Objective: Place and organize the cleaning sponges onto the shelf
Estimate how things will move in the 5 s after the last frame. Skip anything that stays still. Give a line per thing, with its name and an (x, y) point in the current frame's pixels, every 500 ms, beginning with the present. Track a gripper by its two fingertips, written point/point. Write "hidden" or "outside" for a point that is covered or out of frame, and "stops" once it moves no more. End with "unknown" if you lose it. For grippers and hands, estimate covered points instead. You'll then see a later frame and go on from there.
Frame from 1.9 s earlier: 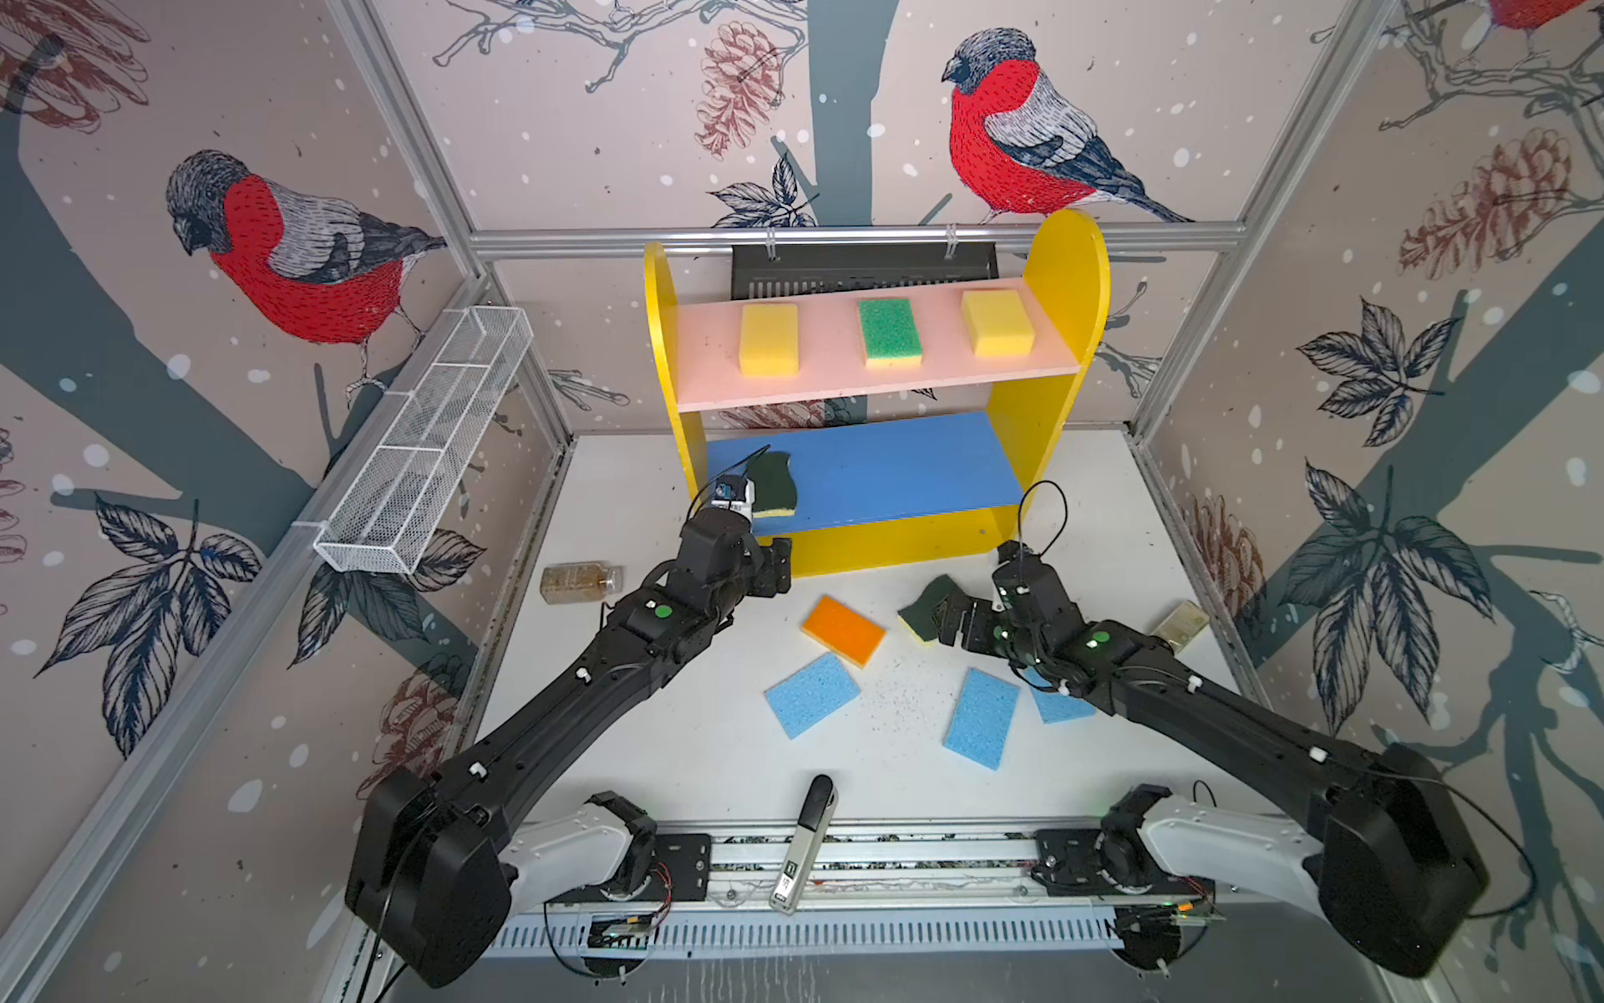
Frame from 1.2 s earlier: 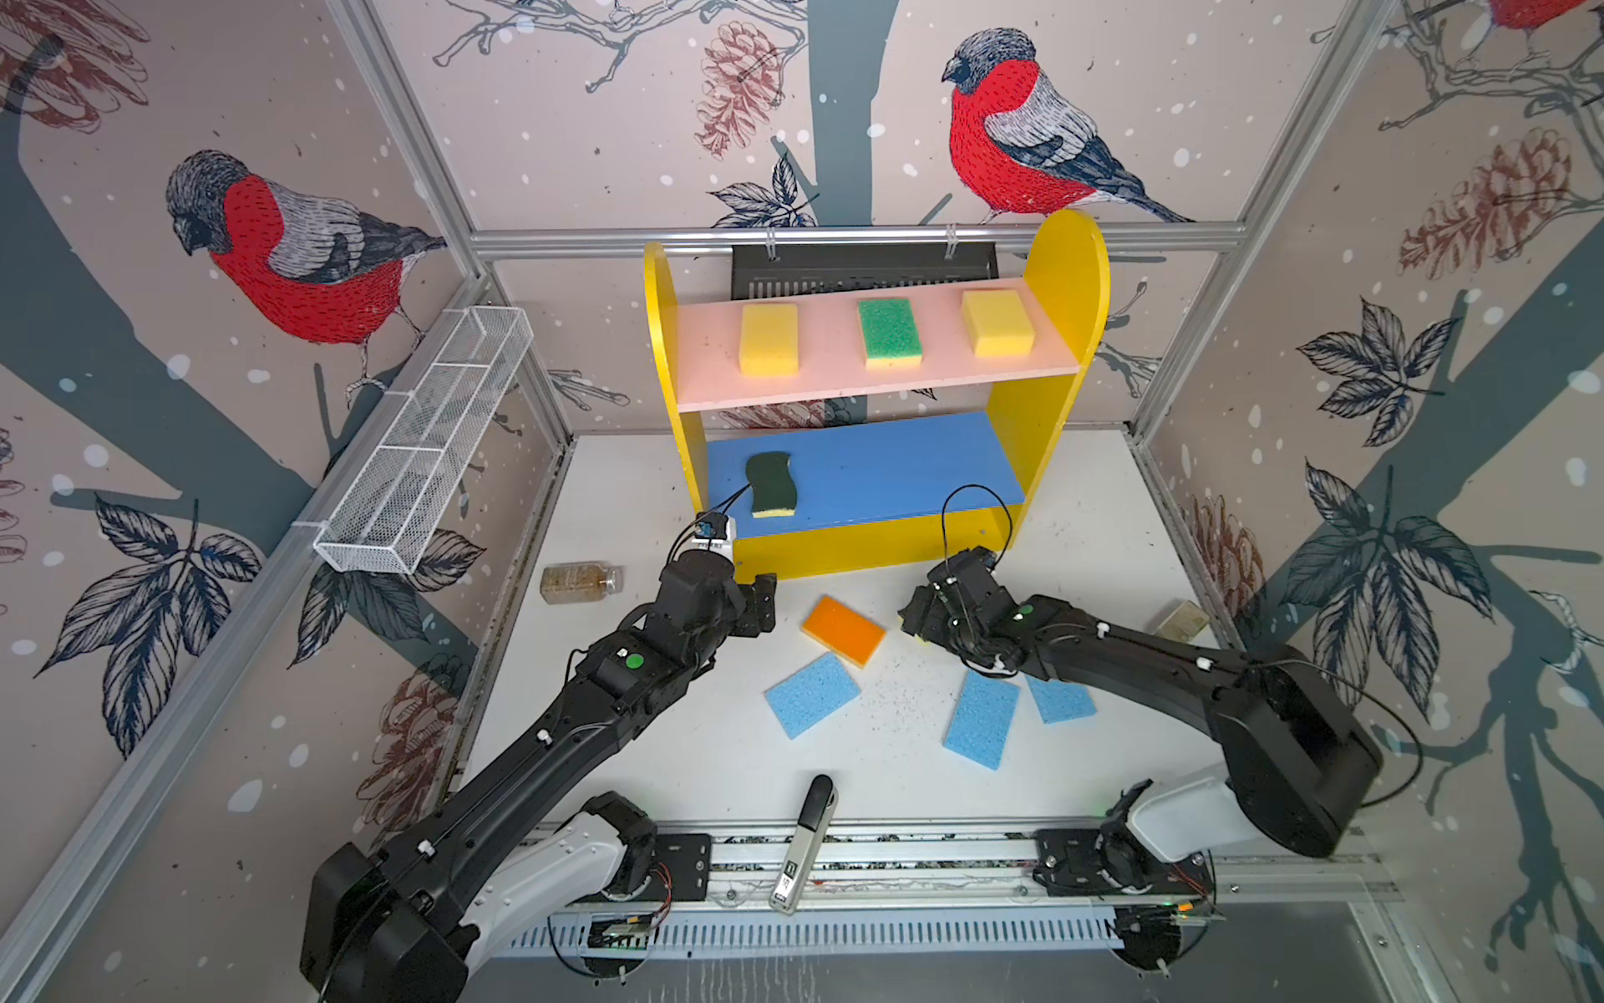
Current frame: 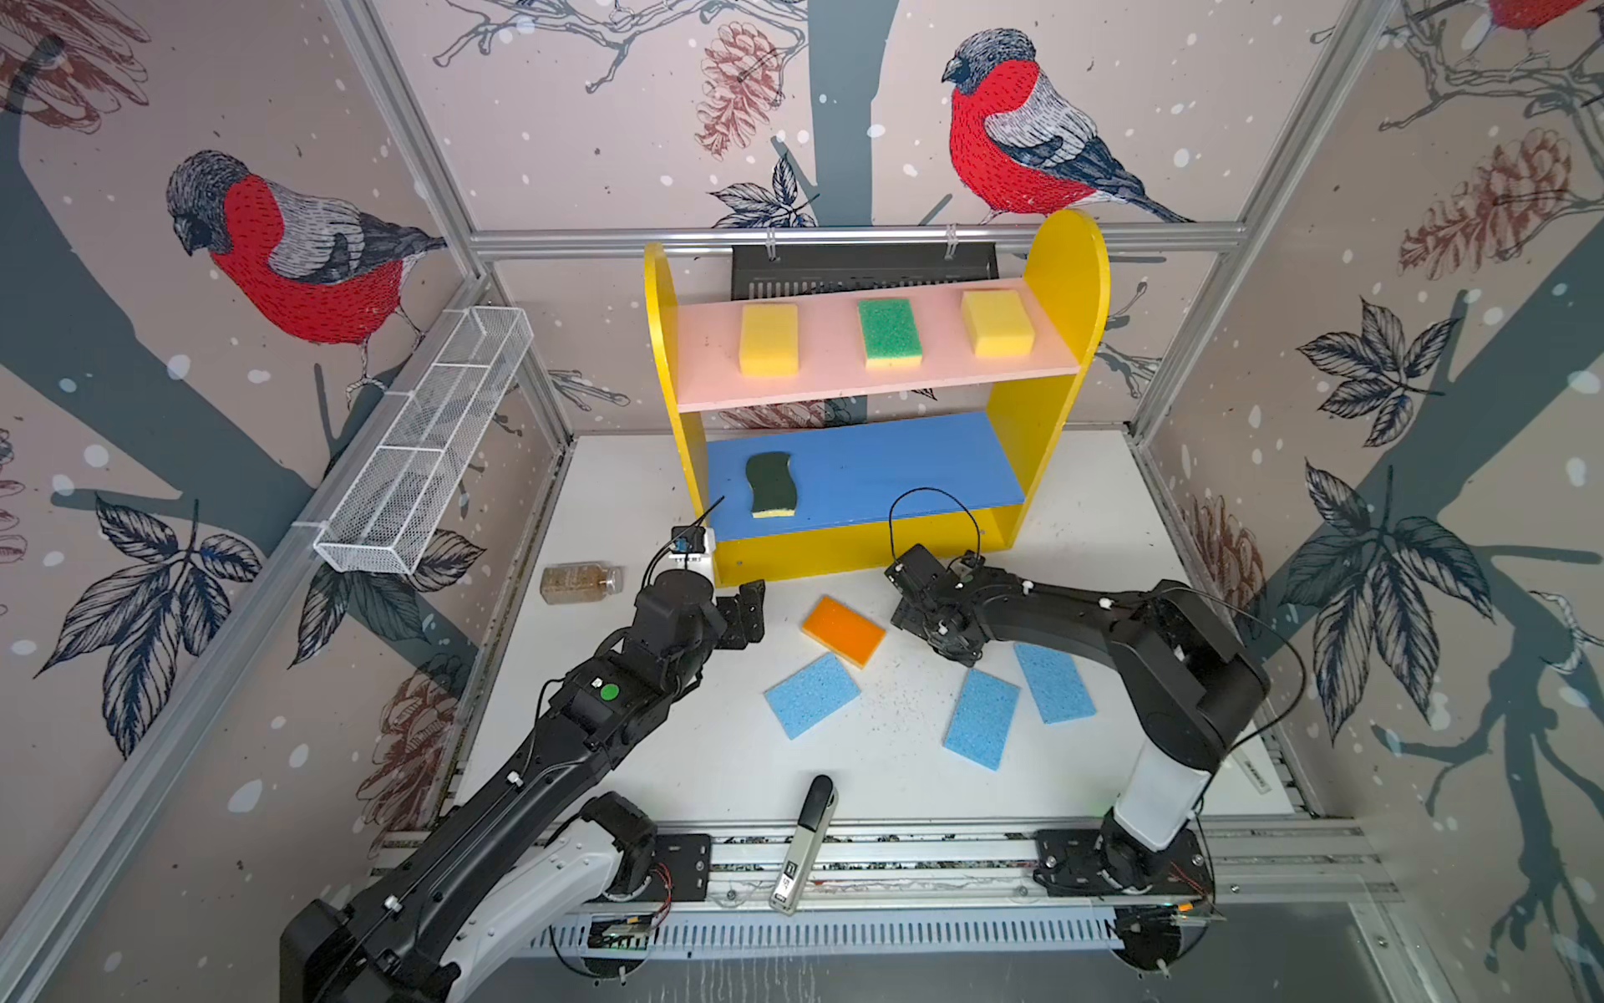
dark green and yellow sponge: hidden hidden hidden hidden hidden hidden hidden (937, 577) (926, 562) (909, 537) (892, 509)
robot's left gripper: (707, 584)/(762, 584) (701, 580)/(757, 579) (699, 580)/(755, 577) (699, 578)/(754, 572) (701, 580)/(755, 570) (697, 579)/(750, 567) (693, 577)/(747, 565) (682, 583)/(735, 570) (672, 587)/(726, 573) stops
robot's right gripper: (910, 615)/(957, 642) (930, 618)/(983, 643) (924, 604)/(984, 620) (924, 618)/(984, 628) (927, 615)/(980, 622) (932, 618)/(974, 621) (935, 621)/(969, 623) (932, 609)/(962, 610) (916, 597)/(950, 597) (903, 570)/(940, 570) (883, 544)/(923, 542)

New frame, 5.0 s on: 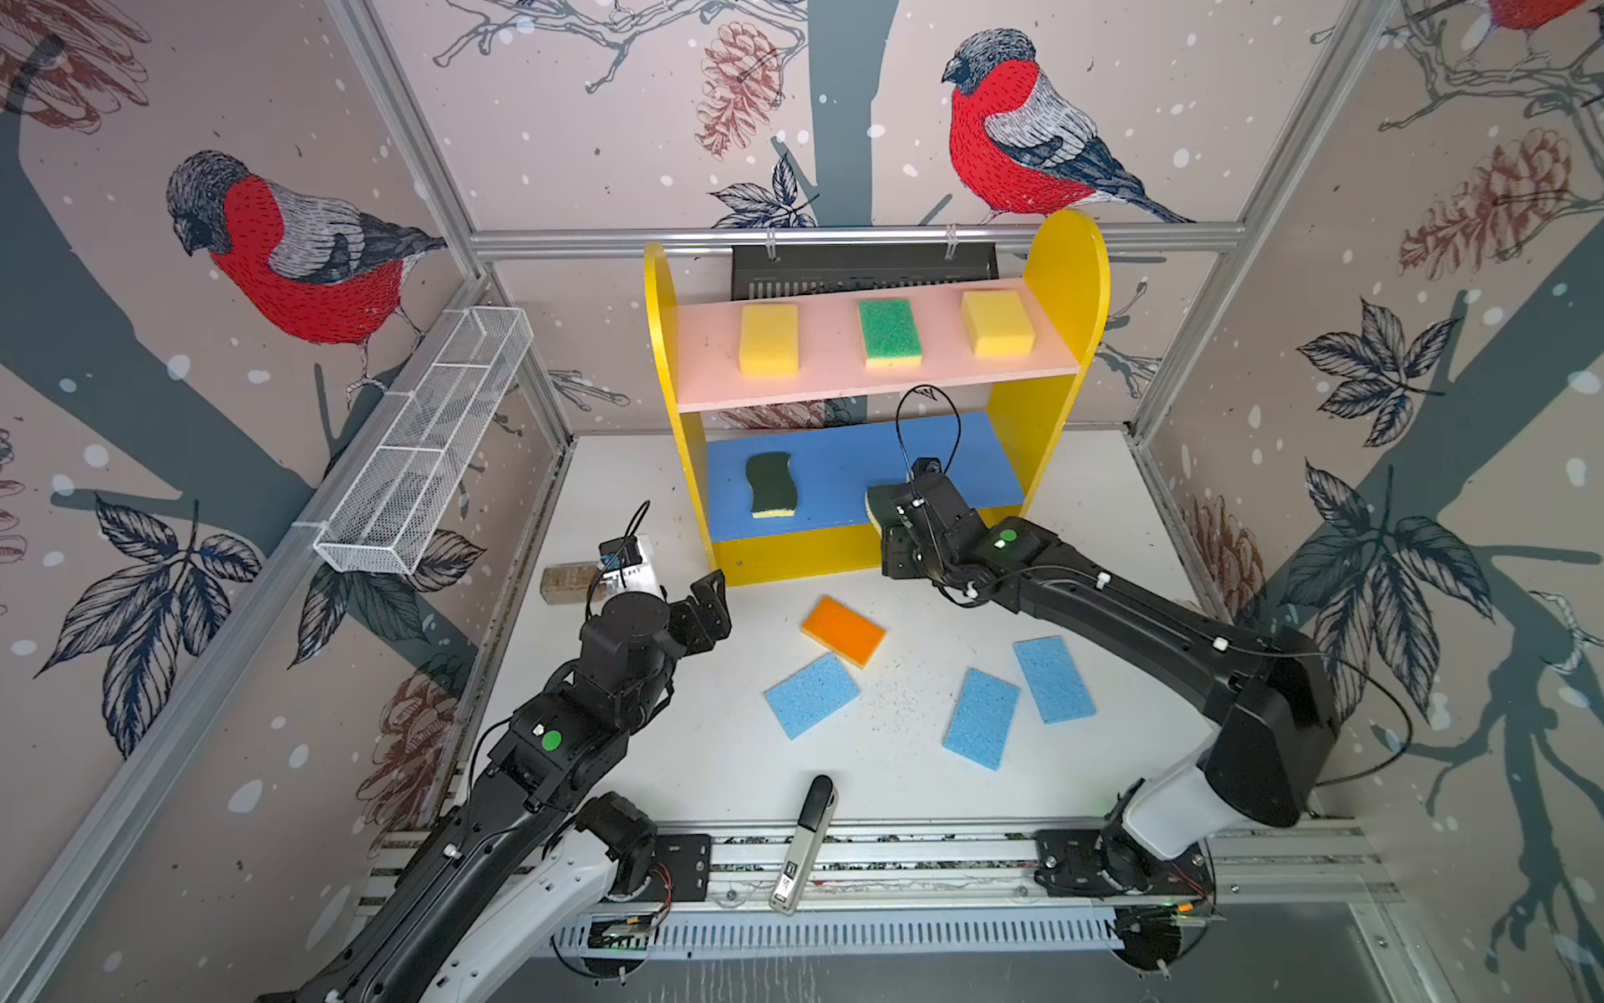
dark green and yellow sponge: (892, 509) (876, 488) (873, 474) stops
robot's right gripper: (883, 544)/(923, 542) (860, 515)/(900, 513) (862, 504)/(901, 505) (858, 493)/(896, 496) (853, 487)/(891, 489) (857, 490)/(895, 491) (858, 487)/(898, 487) (855, 485)/(898, 486) (850, 480)/(903, 480) (848, 496)/(906, 492) (871, 540)/(932, 534)

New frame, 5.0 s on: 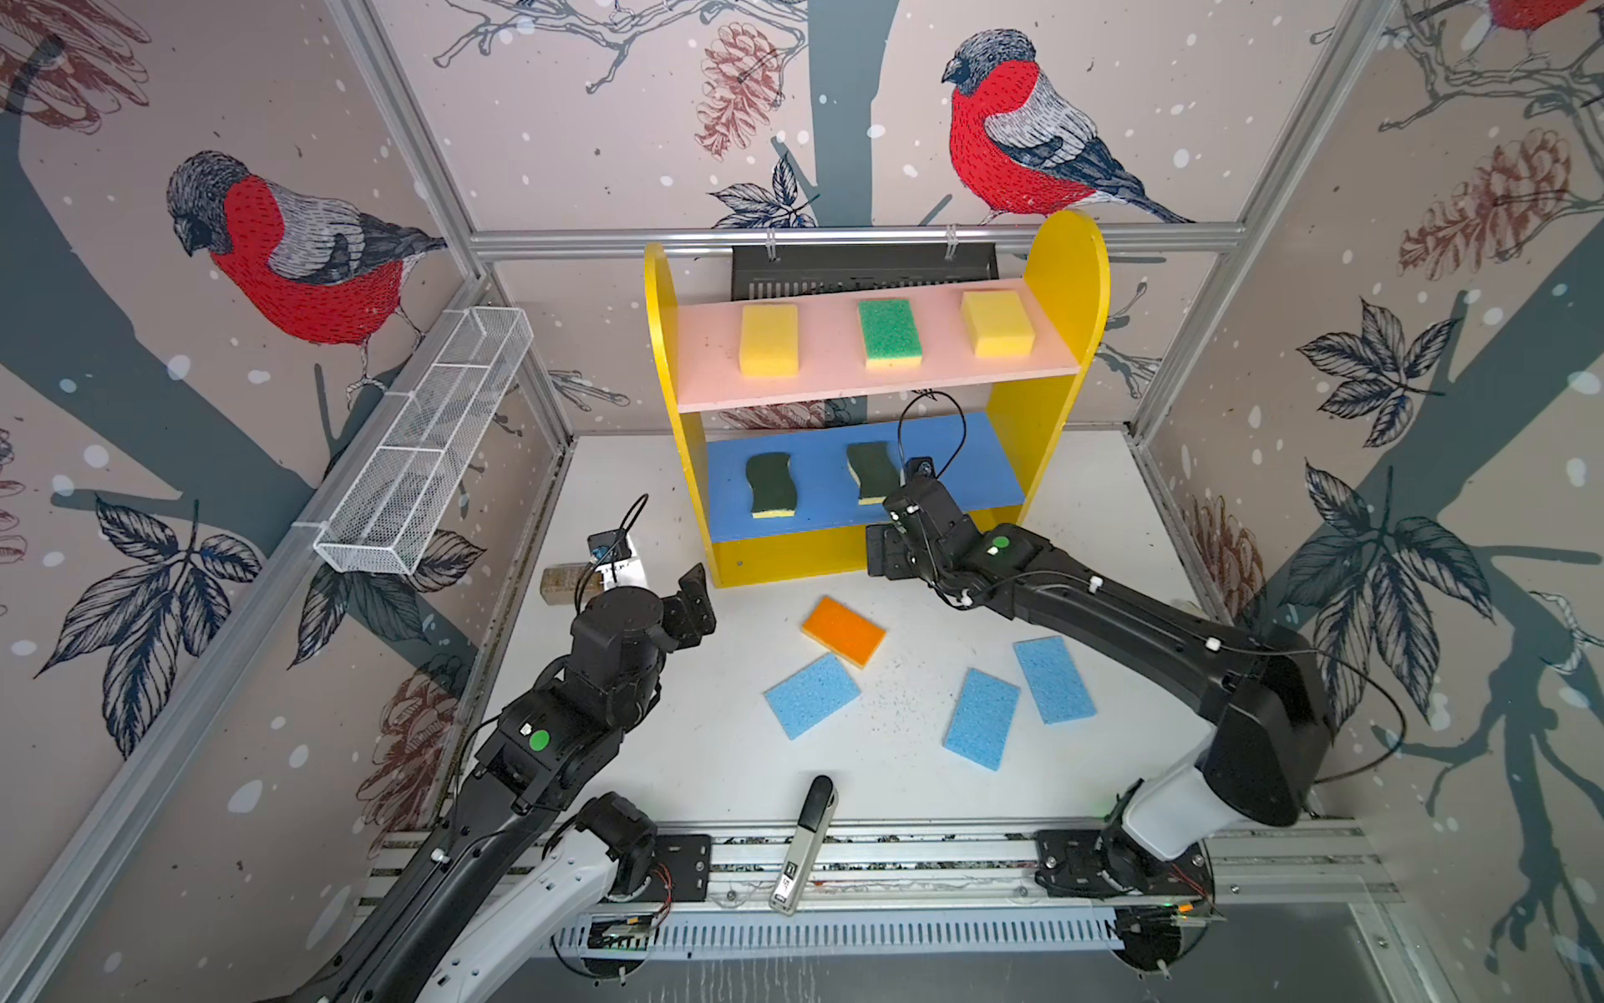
orange sponge: (842, 629) (842, 629) (842, 629) (842, 629) (842, 629) (842, 629) (842, 629) (842, 627) (842, 625) (863, 616) (884, 607)
robot's left gripper: (640, 580)/(701, 567) (645, 590)/(703, 574) (657, 594)/(713, 578) (662, 595)/(717, 579) stops
robot's right gripper: (871, 540)/(932, 534) (888, 571)/(949, 560) (867, 613)/(924, 588) (857, 644)/(907, 611) (853, 660)/(900, 624) (847, 667)/(892, 629) (848, 659)/(892, 622) (842, 655)/(883, 618) (839, 652)/(873, 619) (859, 637)/(892, 617) (872, 629)/(916, 620)

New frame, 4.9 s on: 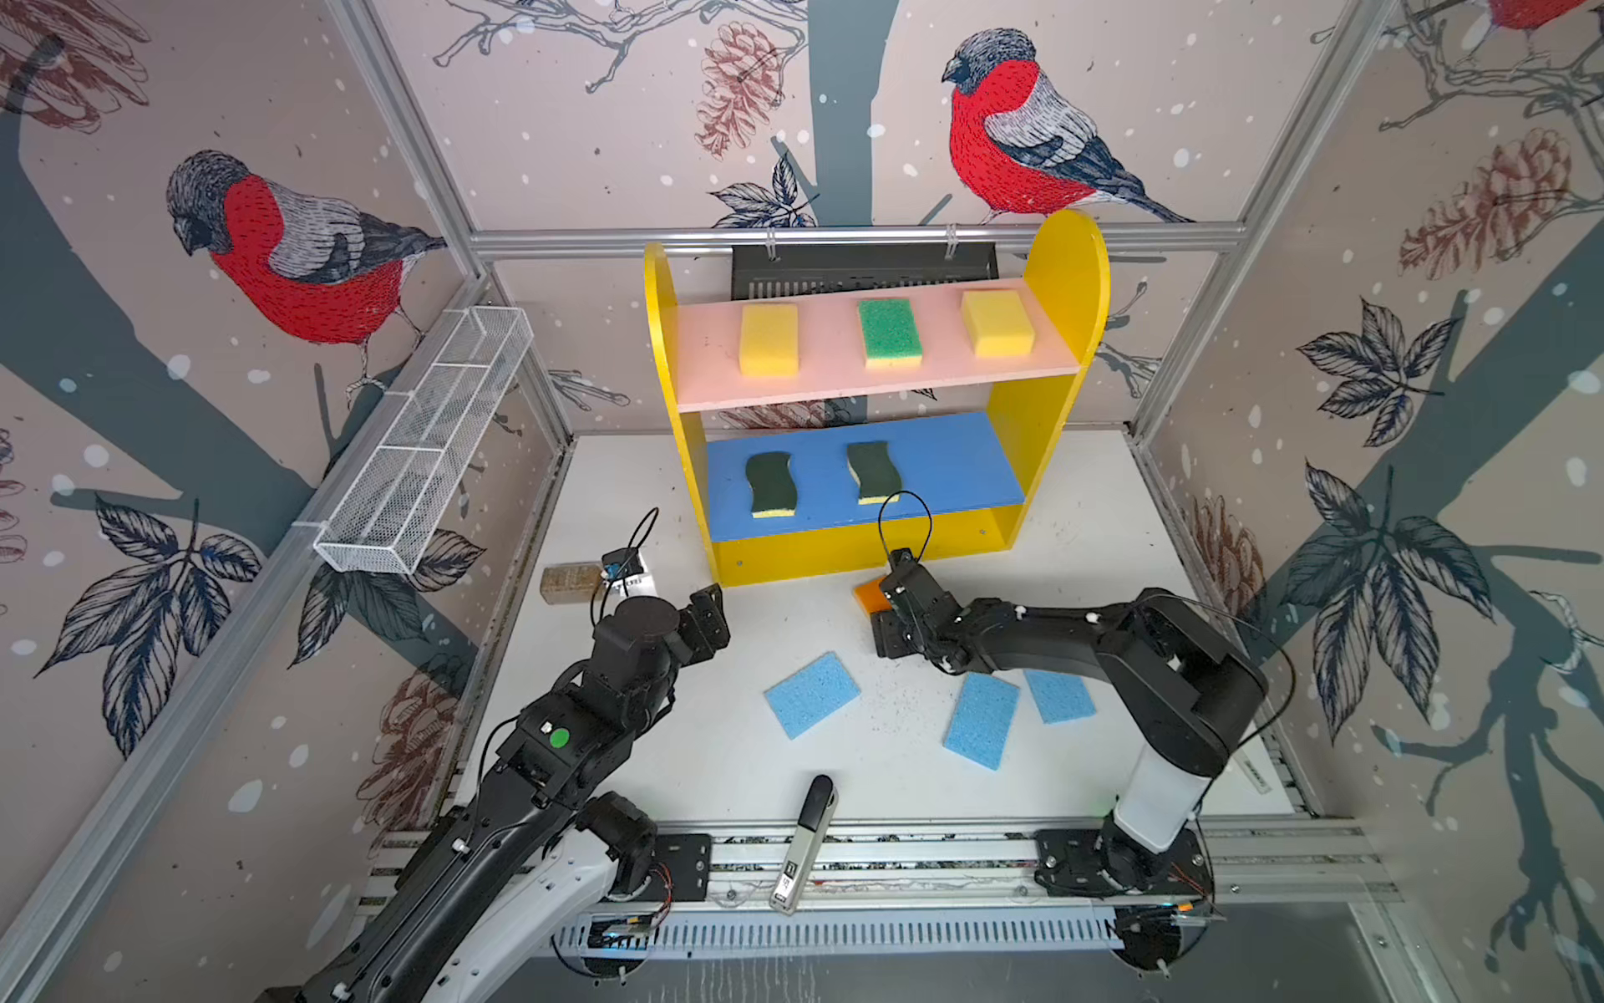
orange sponge: (885, 607) (882, 607) (882, 607) (882, 607) (880, 607) (882, 607) (910, 594) (938, 565) (962, 524) (977, 489) (970, 474)
robot's right gripper: (875, 629)/(915, 620) (865, 636)/(912, 628) (871, 640)/(918, 631) (871, 636)/(914, 626) (872, 639)/(915, 629) (875, 638)/(910, 629) (901, 635)/(935, 628) (937, 594)/(975, 593) (965, 554)/(1004, 555) (969, 517)/(1009, 517) (963, 508)/(1001, 506)

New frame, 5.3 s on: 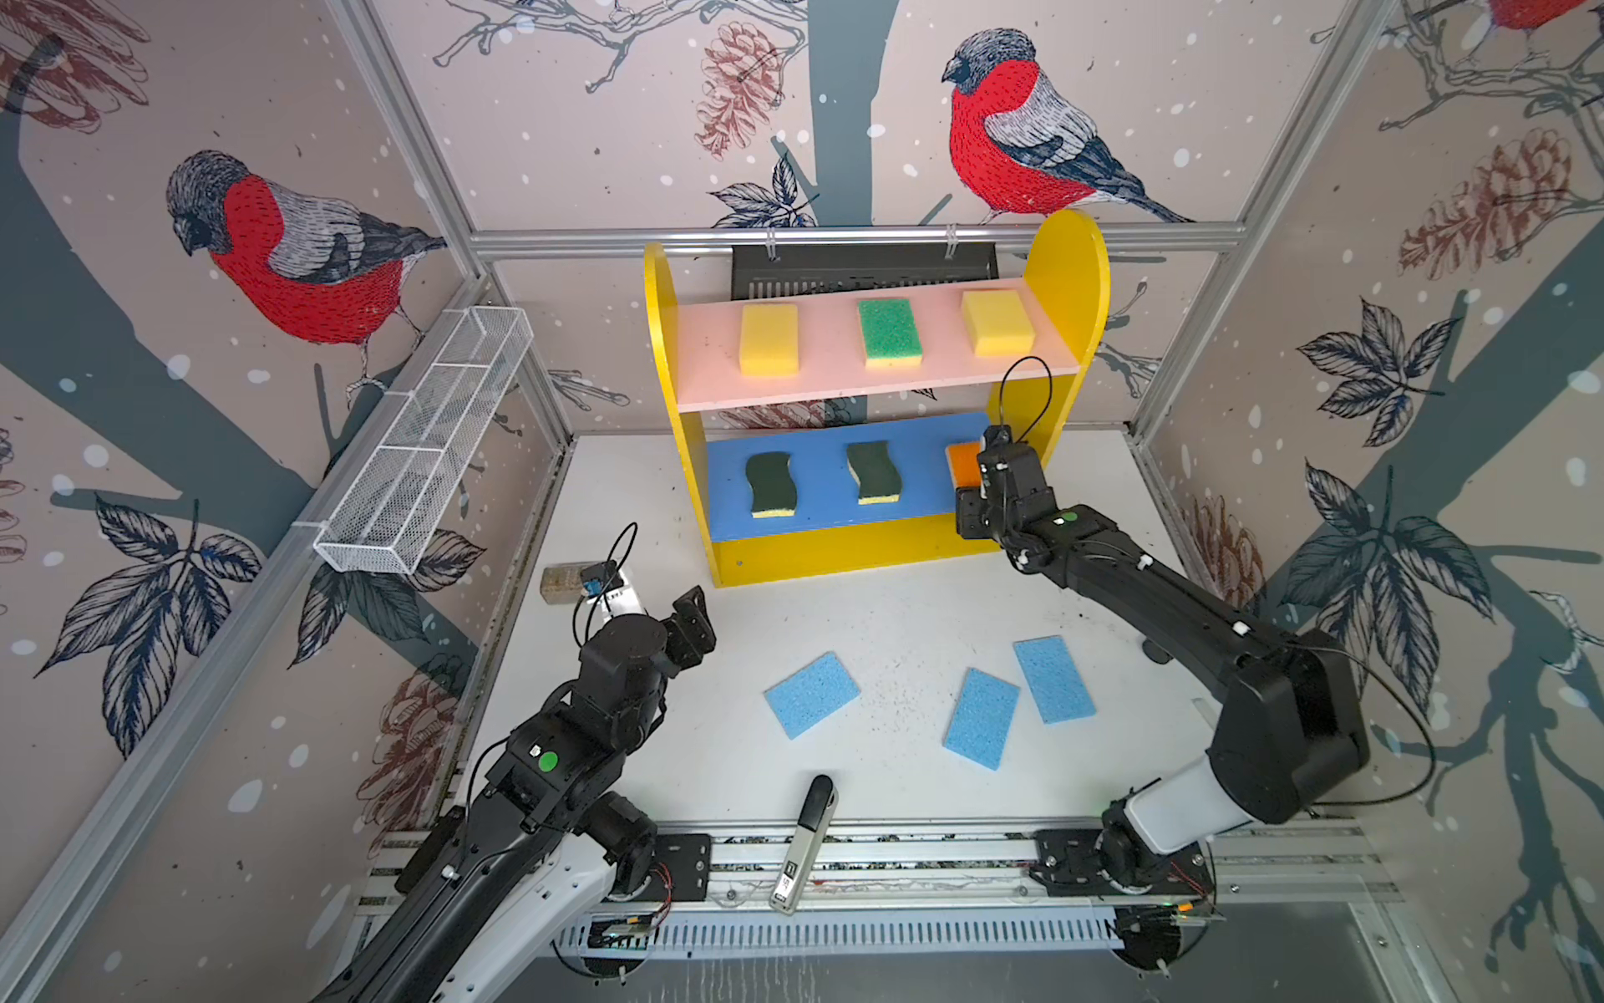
robot's right gripper: (961, 500)/(999, 498) (955, 489)/(992, 485) (950, 480)/(986, 477) stops

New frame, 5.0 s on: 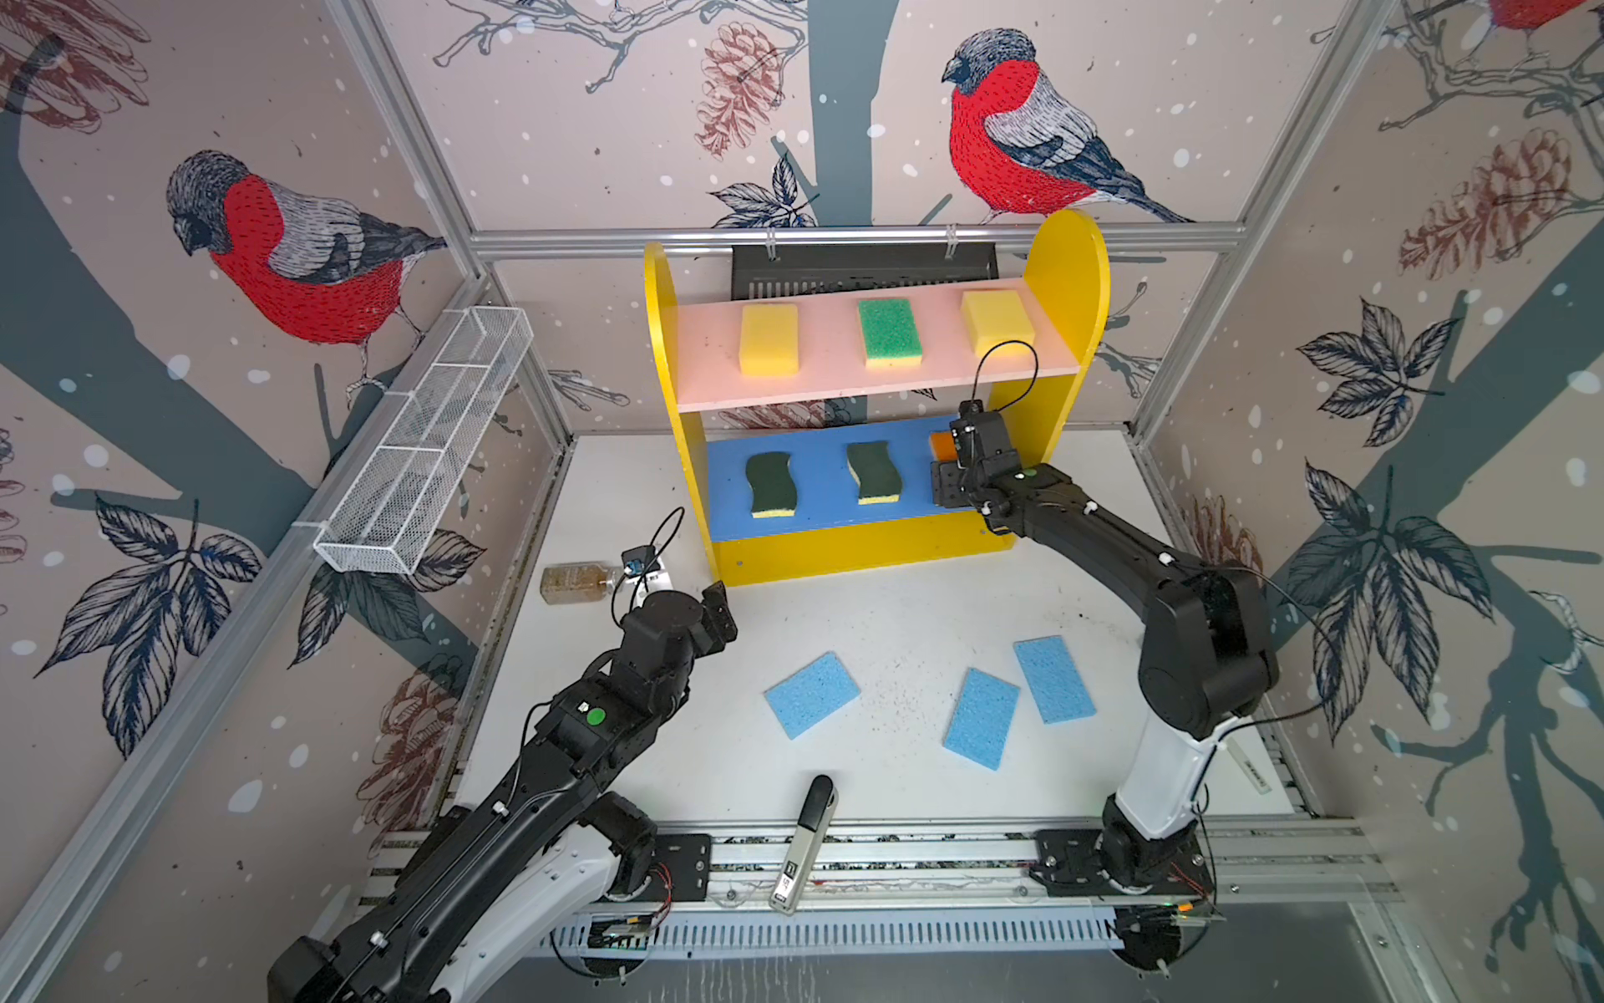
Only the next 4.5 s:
robot's left gripper: (667, 601)/(721, 586) (667, 599)/(722, 583) (672, 600)/(728, 587) (697, 628)/(749, 621) (712, 653)/(763, 647) (717, 658)/(768, 651) (717, 675)/(767, 666) (714, 691)/(761, 678) stops
robot's right gripper: (941, 476)/(989, 471) (940, 472)/(990, 467) (936, 488)/(988, 484) (942, 511)/(998, 505) (956, 549)/(1012, 547) (947, 581)/(1001, 579) (894, 638)/(936, 632) (869, 682)/(891, 677) (854, 710)/(867, 706) (835, 707)/(845, 704)

